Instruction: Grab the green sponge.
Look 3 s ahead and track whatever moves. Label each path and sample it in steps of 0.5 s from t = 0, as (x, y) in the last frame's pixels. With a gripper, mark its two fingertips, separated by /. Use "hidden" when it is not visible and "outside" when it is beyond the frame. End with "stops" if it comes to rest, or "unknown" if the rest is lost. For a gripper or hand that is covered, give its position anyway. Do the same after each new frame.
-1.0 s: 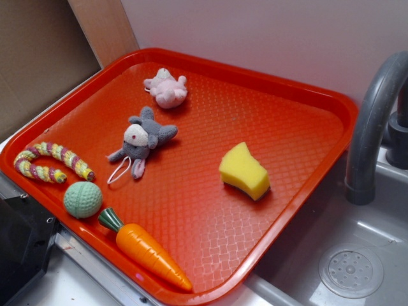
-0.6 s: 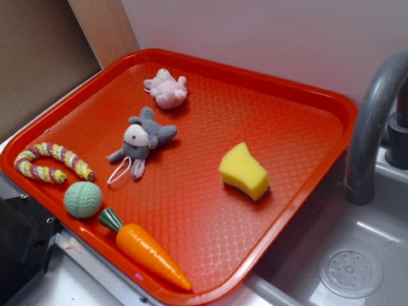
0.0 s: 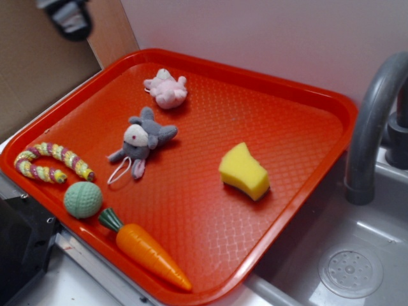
yellow sponge with dark green pad: (245, 172) (245, 172) (245, 172) (245, 173) (227, 157) (174, 111) (127, 69)
robot's right gripper: outside/(95, 26) (210, 57)/(192, 103) (254, 119)/(224, 161) (263, 156)/(236, 193) (244, 169)/(237, 194) (179, 95)/(188, 114) (115, 46)/(136, 54)

